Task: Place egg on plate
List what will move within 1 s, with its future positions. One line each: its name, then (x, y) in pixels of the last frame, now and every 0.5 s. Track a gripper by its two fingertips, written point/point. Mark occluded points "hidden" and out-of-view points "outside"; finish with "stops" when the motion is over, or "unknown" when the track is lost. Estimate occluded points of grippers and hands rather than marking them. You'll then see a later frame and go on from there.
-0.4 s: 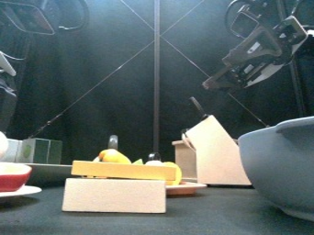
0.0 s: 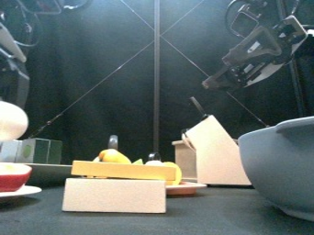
white egg: (7, 121) (102, 132) (106, 154)
left gripper: (0, 120)/(15, 124) (104, 139)/(103, 137) (109, 158)/(109, 155)

